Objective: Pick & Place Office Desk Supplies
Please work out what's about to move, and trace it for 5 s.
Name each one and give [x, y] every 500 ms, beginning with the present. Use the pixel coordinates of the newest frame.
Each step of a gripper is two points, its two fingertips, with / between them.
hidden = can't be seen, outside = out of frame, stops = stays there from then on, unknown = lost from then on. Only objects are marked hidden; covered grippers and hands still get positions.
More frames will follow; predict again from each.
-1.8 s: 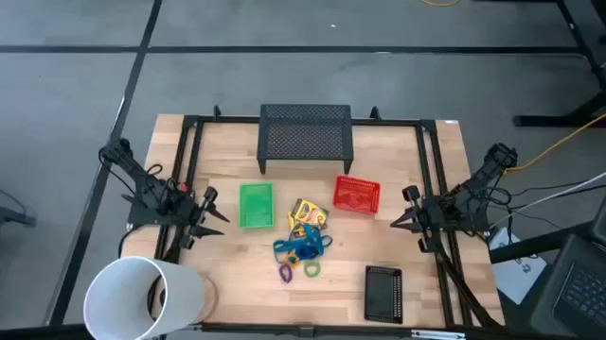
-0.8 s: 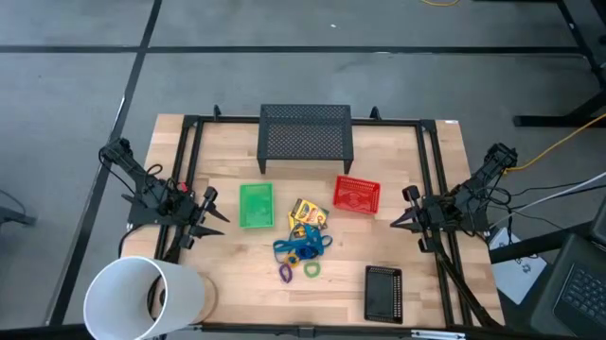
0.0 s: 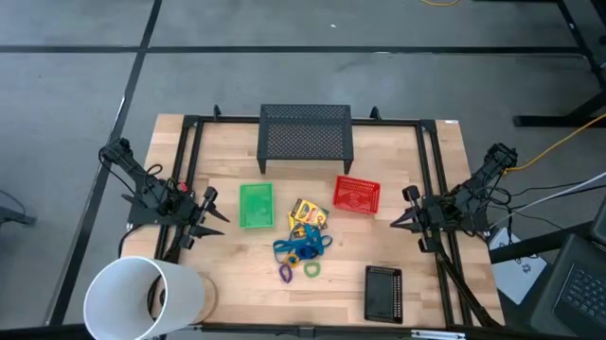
robot's left gripper: [230, 226]/[225, 237] [230, 226]/[225, 237] [230, 226]/[225, 237] [228, 223]/[224, 235] [222, 228]/[217, 240] [231, 201]/[230, 212] [232, 195]/[233, 206] [233, 203]/[232, 214] [243, 200]/[242, 210] [252, 202]/[251, 213] [254, 203]/[253, 214]
robot's right gripper: [391, 226]/[391, 225] [391, 226]/[391, 225] [391, 226]/[391, 225] [398, 232]/[398, 232] [401, 234]/[401, 233] [398, 217]/[398, 216] [394, 193]/[394, 192] [387, 206]/[387, 205] [368, 190]/[368, 186] [333, 214]/[335, 202] [316, 238]/[315, 227]

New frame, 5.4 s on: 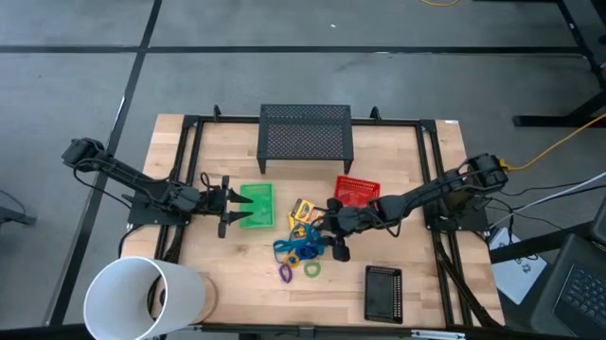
blue rubber band: [307, 235] [307, 235] [310, 232] [327, 213] [341, 199] [352, 190] [357, 186] [356, 189] [351, 194] [350, 194] [345, 192]
robot's right gripper: [315, 242]/[315, 231] [310, 240]/[310, 230] [307, 233]/[307, 232] [310, 215]/[310, 215] [337, 195]/[337, 195] [345, 186]/[345, 186] [353, 181]/[353, 181] [351, 187]/[351, 187] [348, 192]/[348, 192] [347, 191]/[348, 189] [346, 198]/[354, 187]

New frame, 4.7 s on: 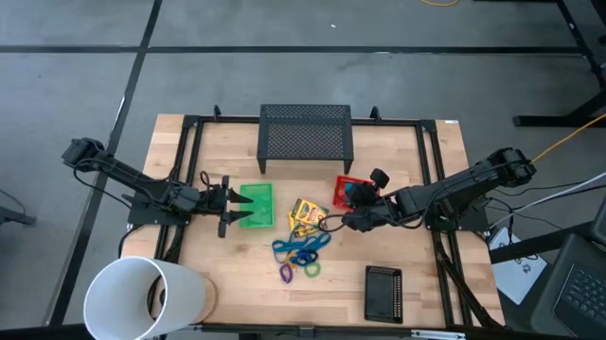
blue rubber band: [350, 194] [341, 190] [338, 190] [337, 189] [337, 188] [336, 187] [342, 186] [350, 190] [354, 194] stops
robot's right gripper: [346, 193]/[350, 187] [353, 199]/[362, 188] [350, 196]/[358, 186] [346, 195]/[354, 186] [346, 196]/[353, 187] [350, 189]/[351, 187] [356, 182]/[356, 181] [375, 187]/[375, 186] [362, 190]/[362, 190] [358, 193]/[365, 186] [347, 192]/[355, 183]

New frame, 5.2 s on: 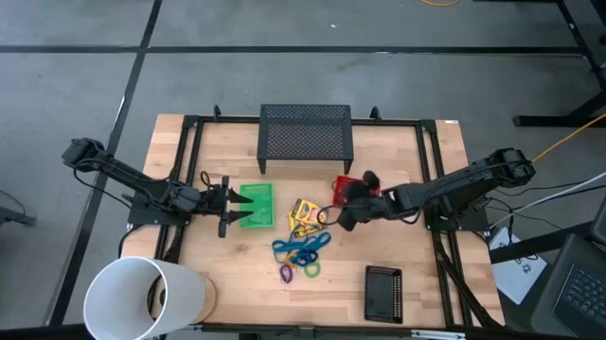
blue rubber band: [294, 245] [294, 245] [294, 245] [294, 245] [294, 240] [304, 216] [326, 205] [348, 194] [353, 193] [355, 198] [355, 200]
blue rubber band: [289, 246] [289, 246] [289, 246] [289, 246] [290, 242] [299, 223] [301, 230] stops
yellow crayon box: [311, 213] [311, 213] [311, 213] [311, 213] [311, 213] [312, 204] [314, 195] stops
robot's right gripper: [335, 202]/[341, 192] [313, 229]/[315, 219] [299, 235]/[301, 224] [300, 231]/[302, 221] [299, 219]/[299, 219] [309, 203]/[309, 203] [334, 191]/[334, 191] [357, 180]/[357, 180] [365, 179]/[365, 179] [369, 183]/[369, 183] [362, 182]/[367, 178]

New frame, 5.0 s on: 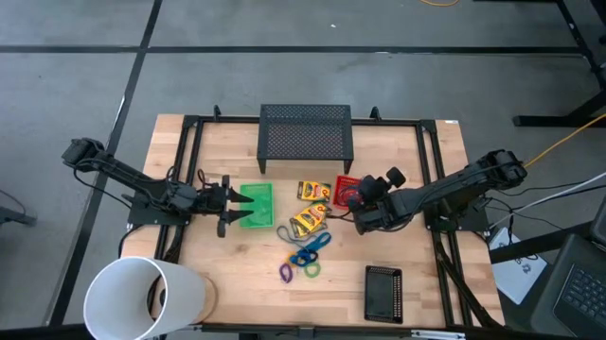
robot's right gripper: [362, 182]/[367, 178] [350, 184]/[355, 179] [365, 175]/[373, 169] [375, 177]/[384, 172] [368, 172]/[369, 172] [350, 186]/[351, 186] [359, 195]/[359, 195] [356, 196]/[360, 192] [354, 201]/[365, 190] [352, 198]/[362, 185] [351, 195]/[361, 183]

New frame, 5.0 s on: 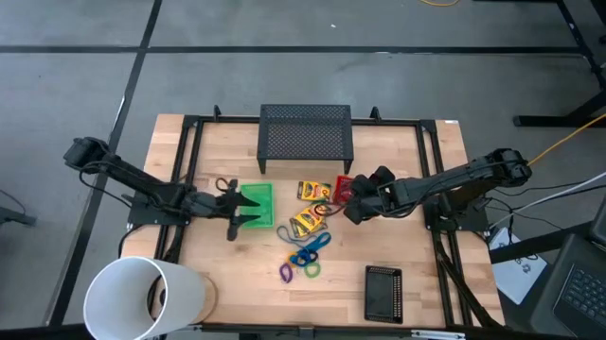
blue rubber band: [301, 233] [301, 233] [301, 233] [301, 234] [303, 235] [312, 229] [324, 220] [339, 211] [351, 204] [358, 199] [360, 198]
robot's left gripper: [261, 208]/[261, 219] [289, 236]/[287, 247] [288, 240]/[285, 250] [288, 240]/[287, 246] [292, 245]/[292, 245] [304, 233]/[304, 233] [323, 219]/[323, 219] [337, 222]/[337, 222] [343, 207]/[343, 208] [358, 199]/[358, 199] [361, 199]/[361, 199]
robot's right gripper: [351, 195]/[361, 183] [351, 198]/[361, 185] [351, 200]/[361, 187] [351, 201]/[360, 188] [341, 194]/[347, 185] [334, 201]/[334, 200] [371, 216]/[371, 216] stops

